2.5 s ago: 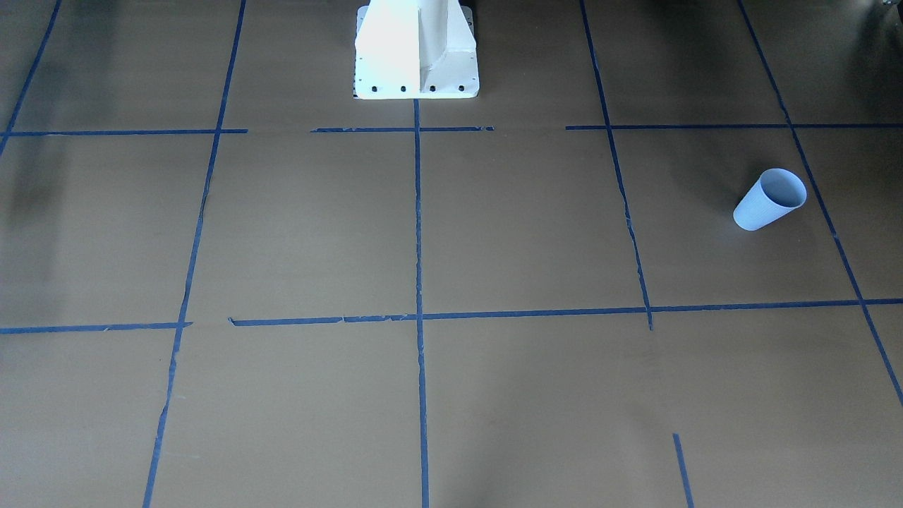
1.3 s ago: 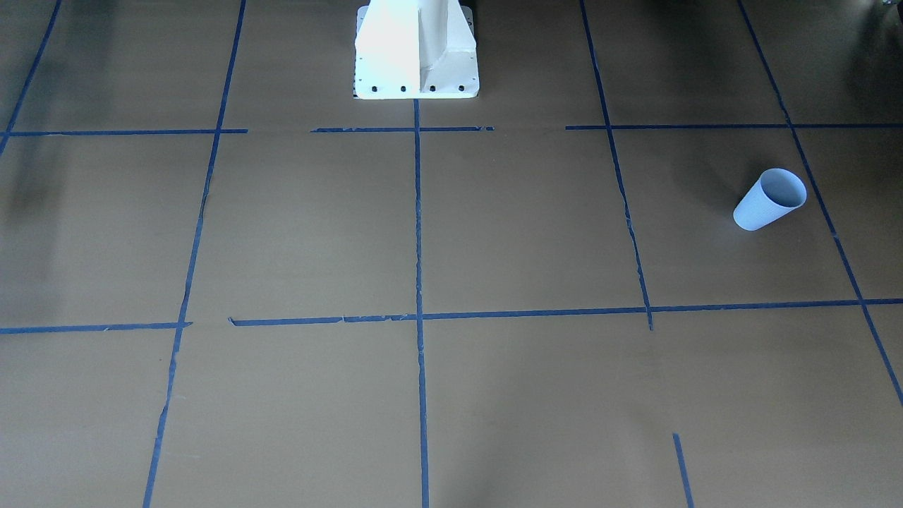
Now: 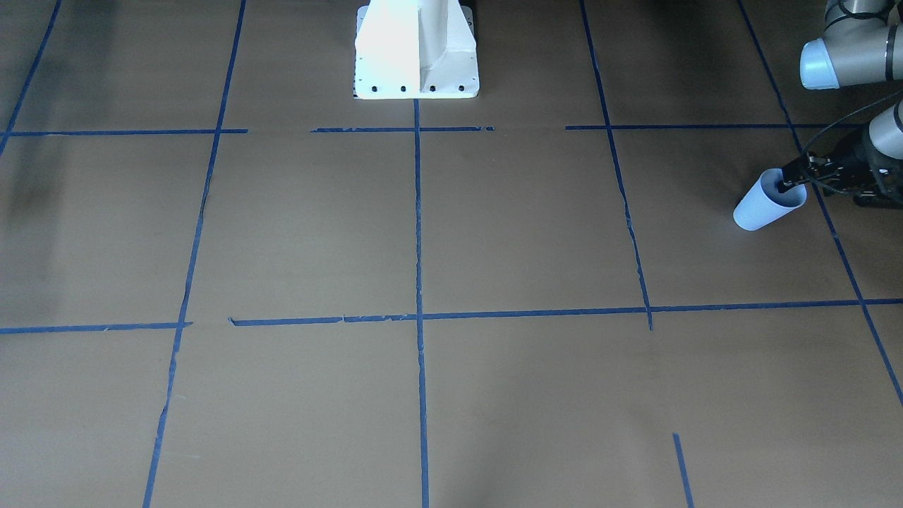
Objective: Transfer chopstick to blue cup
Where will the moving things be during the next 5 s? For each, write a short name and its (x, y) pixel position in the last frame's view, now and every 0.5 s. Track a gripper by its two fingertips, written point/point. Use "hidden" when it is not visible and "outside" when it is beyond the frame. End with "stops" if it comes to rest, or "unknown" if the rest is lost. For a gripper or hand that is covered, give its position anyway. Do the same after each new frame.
blue cup: (769, 199) (769, 199) (672, 201) (562, 204) (451, 207) (421, 209) (413, 210) stops
robot's left gripper: (825, 192)/(780, 189) (800, 193)/(777, 191) (761, 208)/(759, 208) (593, 206)/(590, 206) (460, 190)/(458, 191) (431, 198)/(429, 199) (431, 198)/(427, 199) (448, 185)/(408, 192) (494, 183)/(443, 191) stops

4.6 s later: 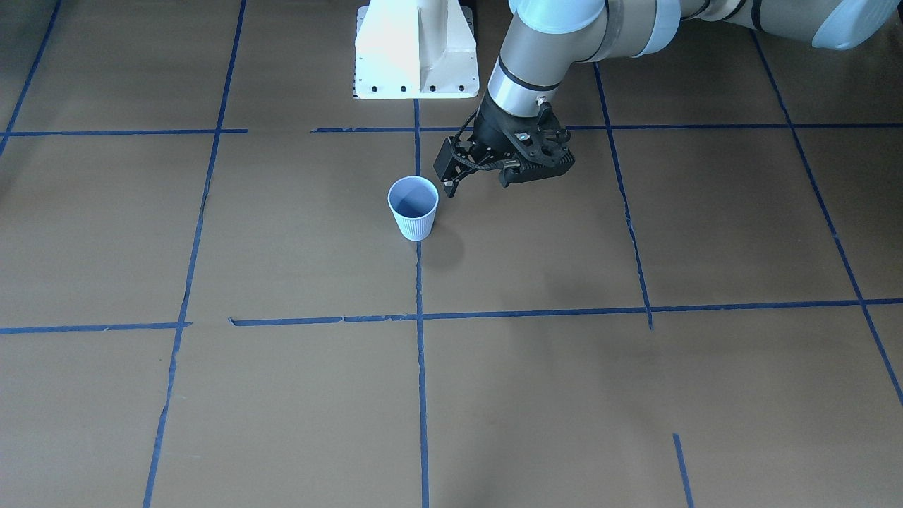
pink chopstick: hidden hidden hidden hidden hidden hidden hidden (225, 149) (367, 160) (375, 171) (383, 182)
robot's left gripper: (499, 184)/(449, 193) (498, 184)/(448, 194) (499, 183)/(451, 194) (502, 185)/(456, 194) (502, 181)/(456, 189) (507, 184)/(461, 192) (530, 191)/(483, 197) (551, 194)/(506, 201) (555, 188)/(510, 195) stops
robot's right gripper: outside outside outside outside outside outside outside (206, 100)/(201, 102) (351, 119)/(346, 120) (382, 121)/(377, 122) (382, 144)/(377, 144)

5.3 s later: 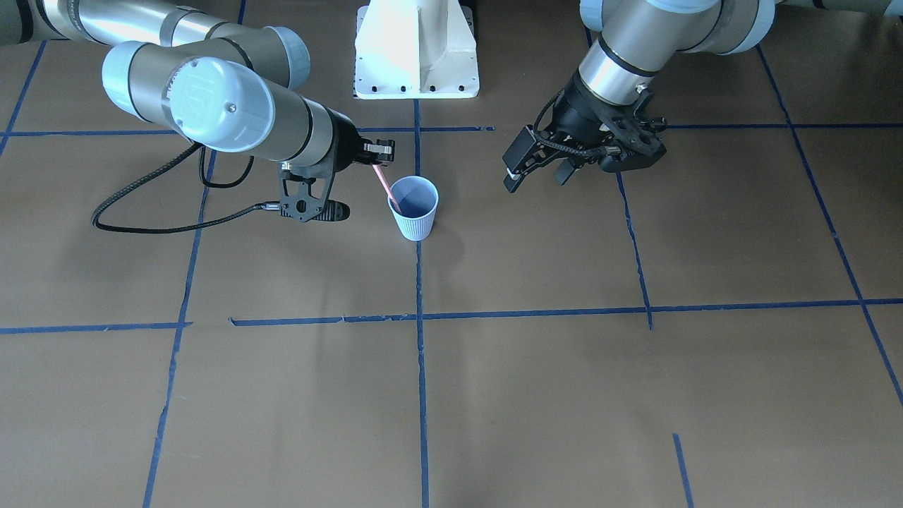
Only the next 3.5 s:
robot's left gripper: (554, 183)/(508, 189) (555, 184)/(509, 191) (593, 184)/(549, 191) (749, 187)/(698, 183) outside/(888, 162) outside outside outside
robot's right gripper: (384, 160)/(376, 160) (391, 168)/(345, 165) (276, 197)/(229, 190) (112, 230)/(60, 227) outside outside stops

